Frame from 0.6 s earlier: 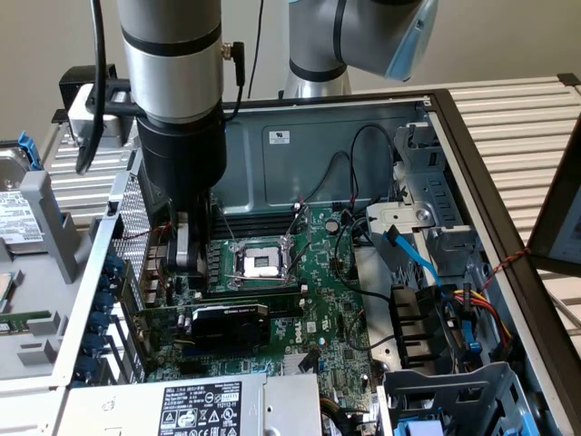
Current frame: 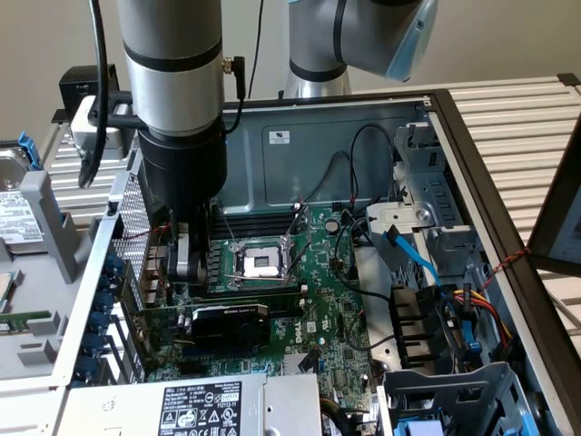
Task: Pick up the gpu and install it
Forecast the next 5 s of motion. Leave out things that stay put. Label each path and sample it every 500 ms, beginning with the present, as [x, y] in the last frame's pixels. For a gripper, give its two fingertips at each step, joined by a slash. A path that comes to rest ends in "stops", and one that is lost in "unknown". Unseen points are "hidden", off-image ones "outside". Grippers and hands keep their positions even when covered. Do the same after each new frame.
gripper: [209, 308]/[209, 309] [205, 312]/[205, 313] [205, 317]/[205, 318] [208, 321]/[208, 321] [209, 322]/[209, 323] [209, 324]/[209, 325] [210, 325]/[209, 326] [209, 325]/[209, 326] [208, 313]/[208, 314] [223, 313]/[223, 313] [235, 312]/[235, 313]

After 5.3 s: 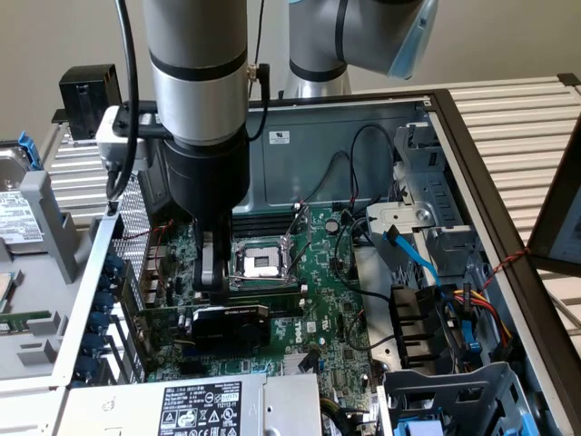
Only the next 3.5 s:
gripper: [236, 316]/[236, 316] [237, 320]/[237, 320] [238, 323]/[238, 323] [238, 323]/[238, 323] [231, 309]/[231, 310] [221, 295]/[221, 295] [216, 284]/[216, 285] [216, 284]/[216, 285]

